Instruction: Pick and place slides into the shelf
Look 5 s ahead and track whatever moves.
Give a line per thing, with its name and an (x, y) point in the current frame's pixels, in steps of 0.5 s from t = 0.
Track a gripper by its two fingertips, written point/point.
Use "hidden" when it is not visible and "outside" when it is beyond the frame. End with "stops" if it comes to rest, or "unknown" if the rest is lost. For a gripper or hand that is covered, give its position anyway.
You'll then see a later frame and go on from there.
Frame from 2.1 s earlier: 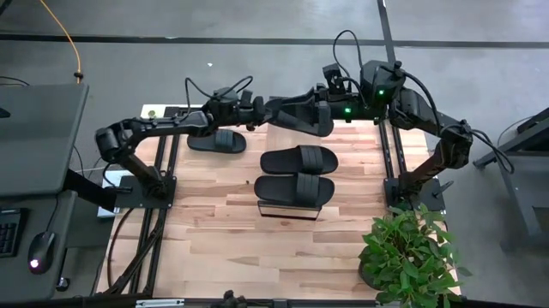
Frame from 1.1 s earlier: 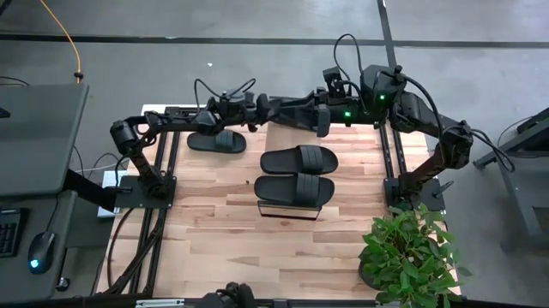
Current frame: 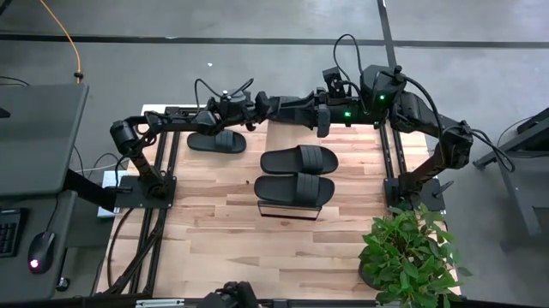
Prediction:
black slide sandal: (297, 112) (297, 113) (296, 114) (289, 113) (283, 111) (279, 111) (273, 110) stops
black slide sandal: (299, 160) (299, 160) (298, 159) (294, 156) (291, 155) stops
black slide sandal: (294, 190) (294, 190) (293, 189) (289, 185) (287, 184) stops
robot's left gripper: (276, 110)/(277, 108) (274, 117)/(279, 111) (272, 119)/(279, 114) (265, 113)/(270, 110) (259, 114)/(265, 112) (252, 114)/(257, 112) (235, 118)/(242, 116) (239, 105)/(244, 103) (237, 102)/(243, 101) (255, 117)/(260, 117) (259, 120)/(264, 120)
robot's right gripper: (280, 111)/(281, 107) (280, 111)/(281, 107) (280, 115)/(281, 111) (280, 121)/(281, 116) (280, 123)/(280, 118) (280, 128)/(281, 123) stops

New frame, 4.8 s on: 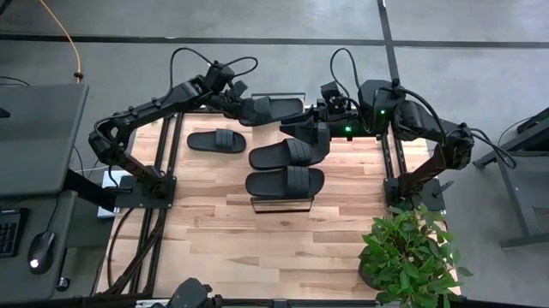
robot's left gripper: (257, 119)/(262, 119) (261, 121)/(266, 120) (262, 116)/(268, 116) (260, 113)/(267, 114) (260, 111)/(267, 111) (262, 110)/(268, 110) (260, 112)/(264, 111) (236, 122)/(241, 124) (225, 133)/(231, 134) (209, 140)/(217, 140) (210, 137)/(218, 135)
robot's right gripper: (280, 129)/(281, 123) (280, 130)/(281, 124) (280, 131)/(282, 125) (280, 132)/(282, 126) (281, 136)/(282, 130) (281, 136)/(282, 130) (281, 138)/(283, 132) (281, 131)/(283, 126) (278, 127)/(281, 122) (273, 121)/(277, 118) (278, 105)/(280, 102)

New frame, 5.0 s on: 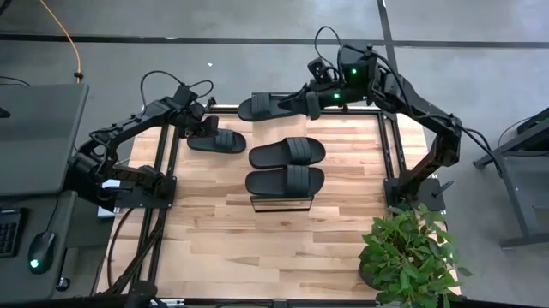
black slide sandal: (216, 141) (216, 141) (216, 141) (217, 141) (218, 141) (220, 141) (216, 138) (208, 122) (196, 86) (193, 49) (220, 37)
robot's left gripper: (210, 137)/(218, 135) (212, 139)/(220, 138) (214, 139)/(222, 138) (219, 143)/(226, 142) (221, 141)/(223, 141) (222, 140)/(223, 140) (218, 137)/(218, 137) (211, 123)/(211, 123) (199, 83)/(199, 83) (185, 45)/(185, 45) (210, 30)/(210, 30)
robot's right gripper: (278, 105)/(280, 102) (279, 103)/(281, 100) (281, 94)/(283, 91) (281, 94)/(282, 91) (278, 99)/(279, 95) (278, 99)/(279, 97) (278, 101)/(280, 98) (278, 97)/(280, 95) (275, 95)/(277, 92) (256, 94)/(260, 88) (244, 82)/(251, 74)

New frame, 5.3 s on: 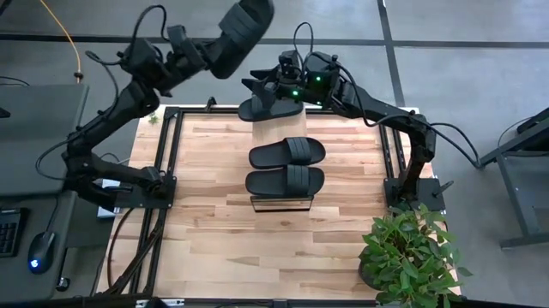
black slide sandal: (241, 36) (259, 43) (263, 45) (263, 45) (263, 48) (267, 69) (272, 89) (275, 110) (268, 131) (262, 145) (262, 144)
robot's left gripper: (232, 36)/(232, 36) (251, 45)/(251, 45) (252, 48)/(252, 48) (254, 53)/(254, 53) (253, 56)/(251, 57) (228, 52)/(224, 55) (227, 68)/(222, 71) (227, 78)/(222, 79) (240, 101)/(235, 102) (246, 116)/(243, 116) (254, 124)/(251, 126)
robot's right gripper: (242, 82)/(250, 74) (243, 81)/(250, 73) (238, 82)/(246, 76) (242, 78)/(244, 77) (244, 80)/(244, 79) (262, 76)/(263, 76) (280, 111)/(280, 111) (291, 148)/(291, 148) (286, 169)/(286, 169) (284, 179)/(284, 179) (283, 179)/(283, 179)

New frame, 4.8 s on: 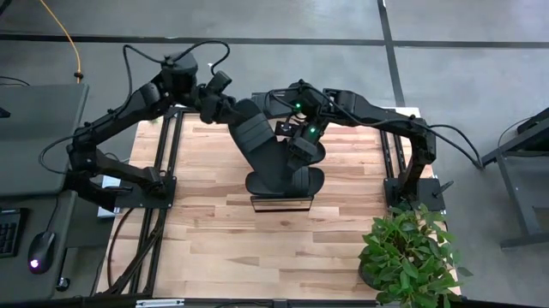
black slide sandal: (262, 145) (262, 144) (258, 142) (251, 132) (239, 114) (227, 101) (220, 81) (213, 71) (212, 67) stops
robot's left gripper: (253, 123)/(250, 124) (254, 123)/(254, 123) (254, 122)/(253, 122) (249, 117)/(248, 118) (231, 99)/(231, 99) (214, 84)/(214, 84) (202, 66)/(202, 66) (195, 56)/(195, 56) stops
robot's right gripper: (284, 179)/(284, 179) (282, 178)/(282, 178) (275, 174)/(275, 174) (266, 165)/(265, 163) (254, 127)/(255, 125) (249, 90)/(249, 88) (248, 82)/(249, 80) (249, 81)/(249, 80) (245, 87)/(246, 85) stops

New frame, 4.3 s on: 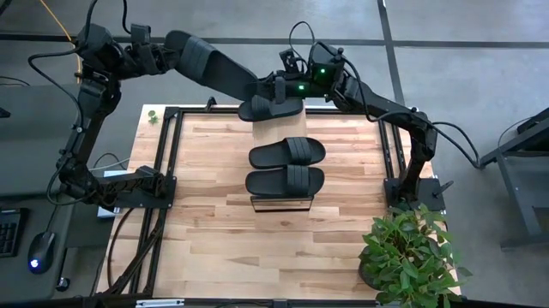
black slide sandal: (212, 66) (214, 66) (216, 66) (218, 67) (237, 69) (254, 75) (263, 97) (266, 116) (272, 123) stops
robot's left gripper: (194, 51)/(193, 51) (194, 51)/(193, 51) (194, 52)/(193, 52) (195, 51)/(193, 53) (197, 55)/(196, 59) (174, 45)/(172, 48) stops
robot's right gripper: (244, 88)/(246, 85) (245, 87)/(245, 86) (247, 87)/(247, 87) (254, 81)/(254, 81) (262, 75)/(262, 76) (285, 81)/(286, 82) (292, 96)/(293, 97) (291, 113)/(292, 114) (298, 120)/(298, 121) (297, 125)/(298, 126) (299, 124)/(300, 125)

